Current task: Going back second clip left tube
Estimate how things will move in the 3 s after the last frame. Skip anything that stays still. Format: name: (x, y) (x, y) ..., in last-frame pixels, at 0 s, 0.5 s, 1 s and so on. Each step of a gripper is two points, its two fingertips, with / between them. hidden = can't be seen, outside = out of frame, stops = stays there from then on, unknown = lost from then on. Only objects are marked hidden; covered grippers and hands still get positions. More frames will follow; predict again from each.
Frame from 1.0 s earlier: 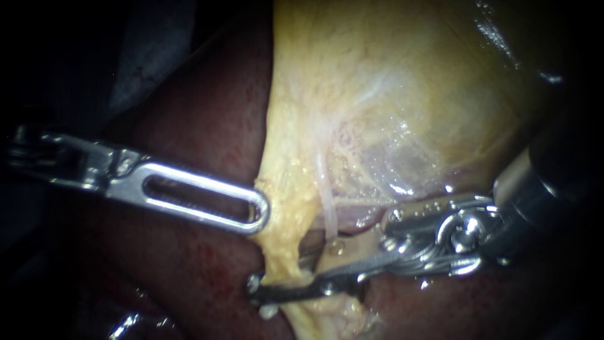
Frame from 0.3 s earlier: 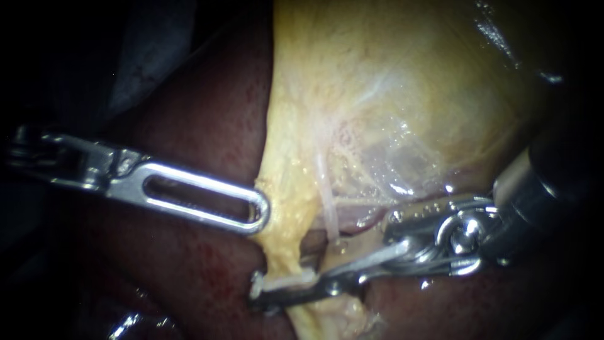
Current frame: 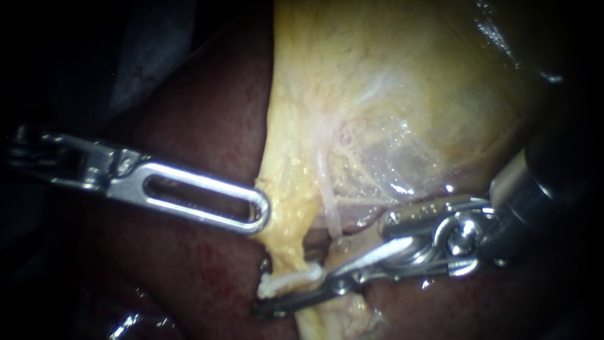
white surgical clip: (291, 280) (293, 279) (290, 278) (290, 278) (291, 278) (308, 282) (322, 285)
white surgical clip: (296, 296) (299, 295) (299, 292) (300, 292) (300, 292) (314, 297) (326, 301)
thick yellow duct: (288, 251) (289, 250) (288, 249) (288, 249) (289, 249) (313, 251) (333, 252)
left gripper: (268, 212)/(263, 215) (269, 212)/(264, 215) (267, 208)/(261, 212) (269, 207)/(262, 212) (270, 207)/(263, 212) (304, 210)/(297, 214) (331, 212)/(325, 216)
right gripper: (257, 311)/(265, 265) (261, 307)/(271, 261) (365, 268)/(361, 218) (399, 242)/(396, 187) (433, 215)/(431, 156) stops

